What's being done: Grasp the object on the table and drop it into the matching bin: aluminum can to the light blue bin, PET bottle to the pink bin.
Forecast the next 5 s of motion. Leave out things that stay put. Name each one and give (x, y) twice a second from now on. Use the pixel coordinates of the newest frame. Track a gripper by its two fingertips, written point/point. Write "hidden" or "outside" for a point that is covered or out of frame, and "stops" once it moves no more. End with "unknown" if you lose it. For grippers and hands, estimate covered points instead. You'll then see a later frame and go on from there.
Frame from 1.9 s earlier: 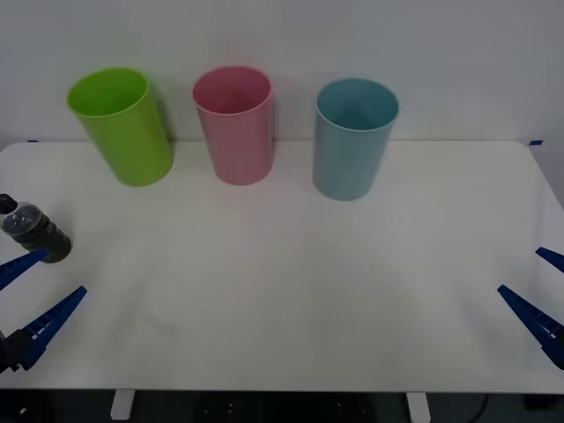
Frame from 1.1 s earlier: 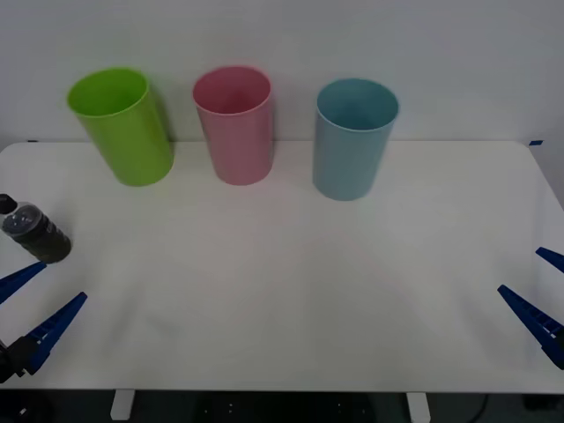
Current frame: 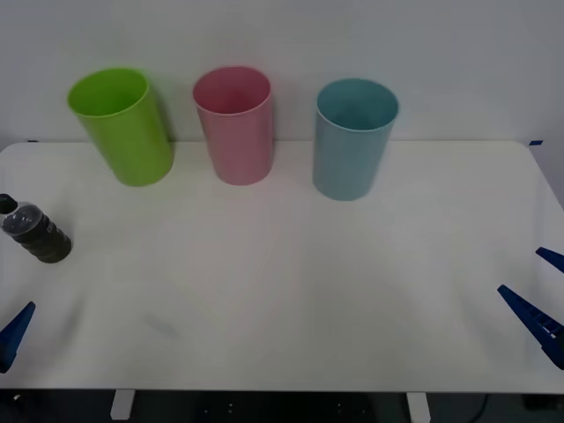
PET bottle with black cap: (36, 232) (36, 232) (36, 232) (36, 232) (36, 232) (36, 232) (36, 232) (37, 231) (38, 235) (40, 230) (48, 208)
robot's left gripper: (28, 304)/outside (30, 287)/outside (37, 265)/outside (45, 248)/outside (46, 235)/outside (53, 226)/(2, 233) (60, 220)/(10, 228) (53, 221)/(22, 225) (44, 226)/(34, 227) (45, 222)/(35, 224) (55, 200)/(45, 201)

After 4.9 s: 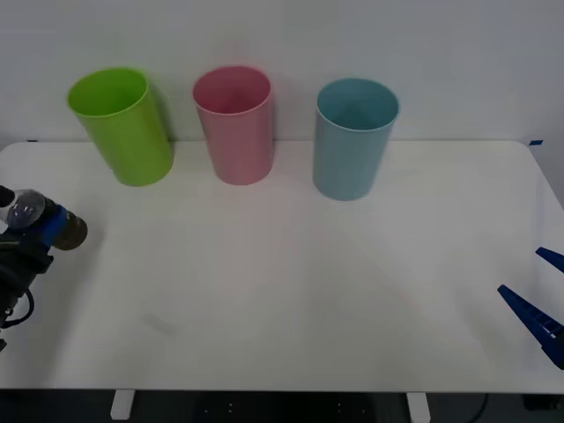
PET bottle with black cap: (44, 219) (57, 179) (74, 126) (127, 63) (165, 39) (200, 25) (221, 18) (223, 21) (240, 103) (246, 130) (246, 131)
robot's left gripper: (51, 208)/(41, 209) (69, 169)/(59, 169) (88, 113)/(79, 115) (143, 49)/(134, 51) (183, 18)/(174, 19) (221, 16)/(211, 15) (234, 11)/(224, 8) (240, 10)/(217, 5) (250, 12)/(204, 5) (237, 24)/(194, 20) (201, 50)/(160, 45)

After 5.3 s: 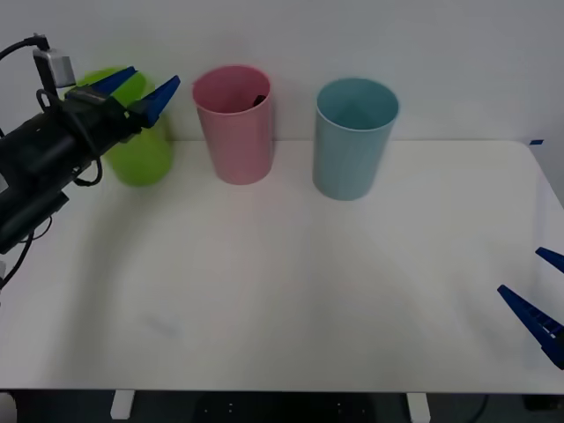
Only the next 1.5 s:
robot's left gripper: (172, 78)/(131, 70) (118, 122)/(77, 109) (69, 166)/(27, 149) (25, 230)/outside

